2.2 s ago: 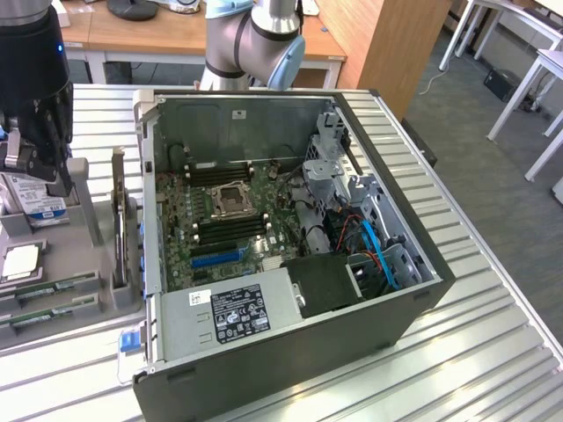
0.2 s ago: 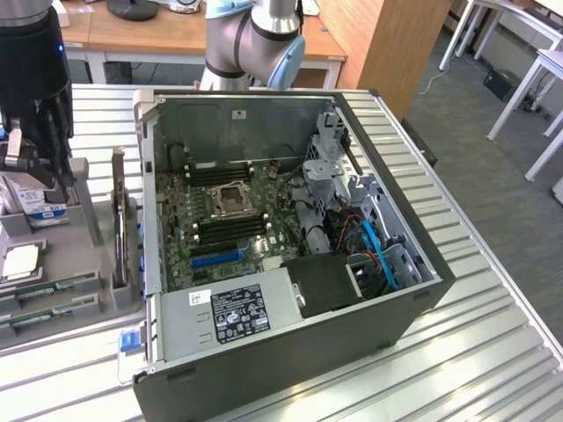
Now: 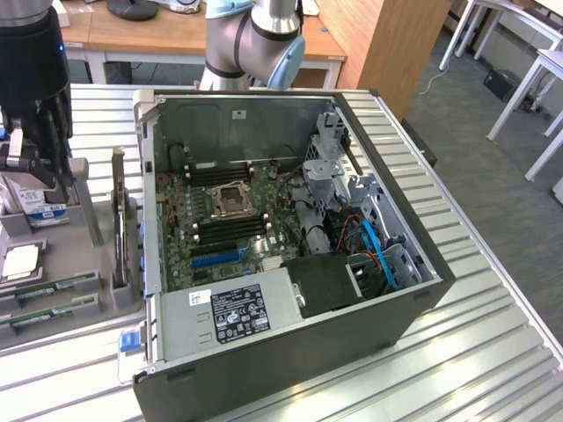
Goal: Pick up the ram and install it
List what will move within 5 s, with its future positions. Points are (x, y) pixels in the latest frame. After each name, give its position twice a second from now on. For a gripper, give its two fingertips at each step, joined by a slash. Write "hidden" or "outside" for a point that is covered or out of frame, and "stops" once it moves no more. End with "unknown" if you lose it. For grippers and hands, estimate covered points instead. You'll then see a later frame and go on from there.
black two-finger gripper: (56, 202)/(58, 199) (56, 203)/(58, 200) (58, 206)/(59, 203) (60, 210)/(61, 207) (61, 213)/(62, 209) (61, 215)/(62, 212) (62, 218)/(63, 214) (63, 220)/(64, 217) (63, 224)/(64, 220) (63, 228)/(64, 224) (63, 232)/(64, 228)

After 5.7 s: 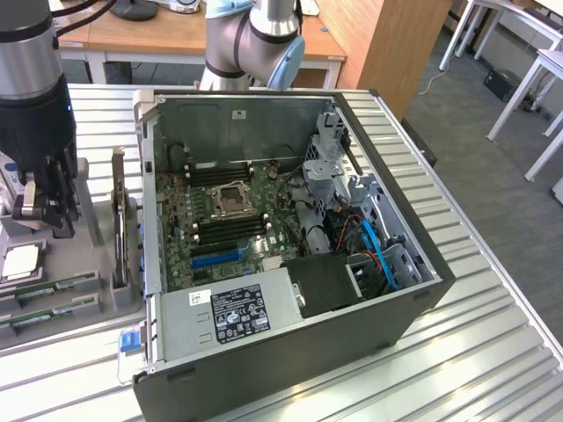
black two-finger gripper: (63, 237)/(64, 234) (65, 241)/(66, 237) (66, 244)/(67, 241) (67, 247)/(68, 244) (68, 250)/(69, 246) (68, 251)/(69, 247) (68, 252)/(68, 248) (65, 252)/(66, 249) (62, 253)/(63, 249) (59, 254)/(60, 250) (57, 254)/(58, 251)

